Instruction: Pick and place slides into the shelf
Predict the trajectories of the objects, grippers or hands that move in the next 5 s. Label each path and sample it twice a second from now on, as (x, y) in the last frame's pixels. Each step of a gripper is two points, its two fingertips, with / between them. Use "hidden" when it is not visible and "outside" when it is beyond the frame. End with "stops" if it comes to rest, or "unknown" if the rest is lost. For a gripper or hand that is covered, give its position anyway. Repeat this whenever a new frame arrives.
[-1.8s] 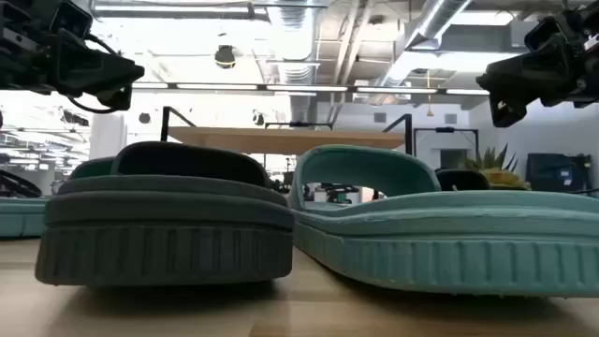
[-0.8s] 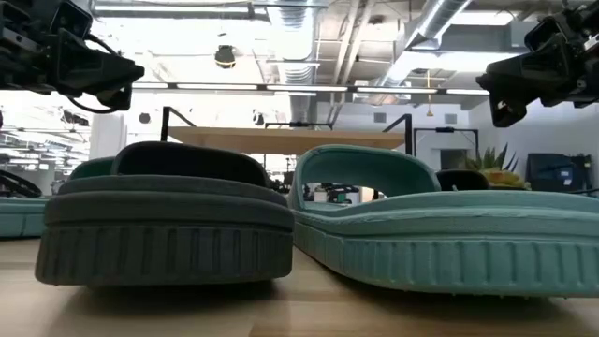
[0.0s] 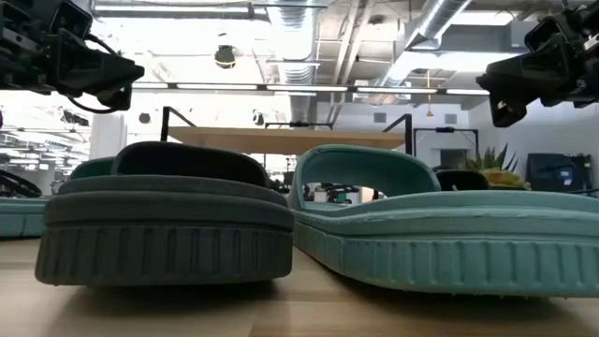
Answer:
robot's left gripper: (142, 72)/(137, 69) (142, 71)/(137, 67) (152, 71)/(149, 64) (161, 80)/(160, 73) (158, 74)/(157, 67) (144, 18)/(140, 10) outside outside outside outside outside
robot's right gripper: (486, 70)/(476, 79) (486, 70)/(476, 79) (486, 67)/(476, 76) outside outside outside outside outside outside outside outside

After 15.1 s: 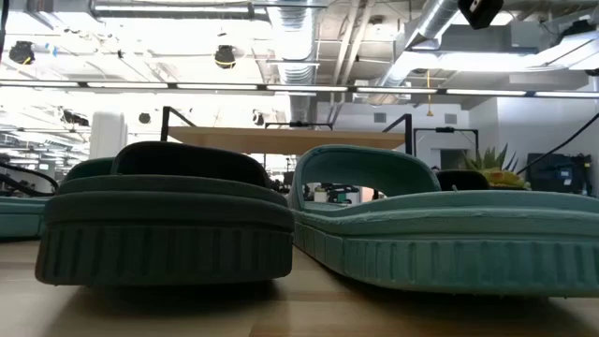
dark gray slide sandal: hidden hidden (4, 148) (73, 43) (197, 30) (234, 34) (235, 54) (233, 70) (230, 82) (223, 99) (215, 108)
robot's left gripper: outside outside outside outside outside (226, 19)/(226, 19) (235, 51)/(235, 51) (229, 64)/(229, 64) (230, 73)/(230, 73) (221, 96)/(221, 96) (216, 104)/(216, 104)

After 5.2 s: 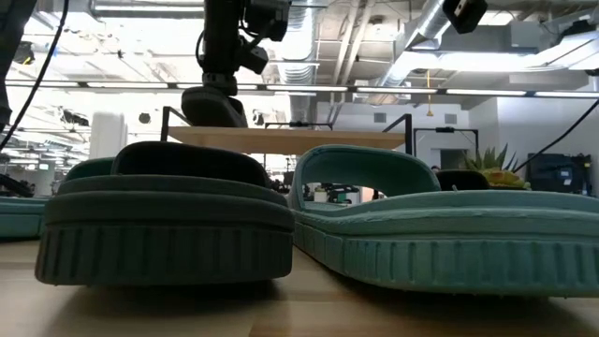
robot's left gripper: (216, 105)/(216, 105) (208, 114)/(208, 114) (208, 116)/(208, 116) (209, 112)/(208, 116) (209, 113)/(207, 117) (206, 114)/(205, 118) (214, 102)/(213, 106) (205, 92)/(203, 95) (201, 50)/(201, 52) (208, 14)/(209, 13) outside

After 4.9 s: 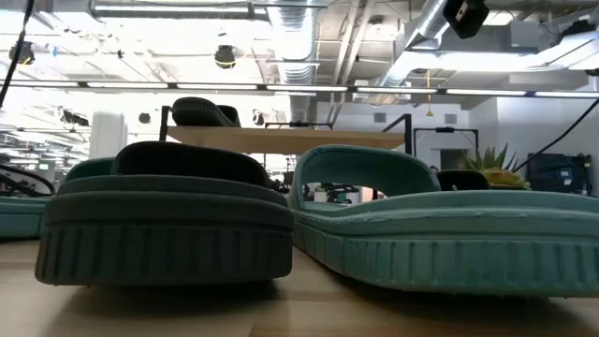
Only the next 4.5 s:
robot's left gripper: outside (195, 2)/outside outside outside outside (151, 79)/(154, 78) (180, 88)/(183, 87) (180, 73)/(179, 72) (178, 87)/(176, 89) (203, 99)/(203, 102)

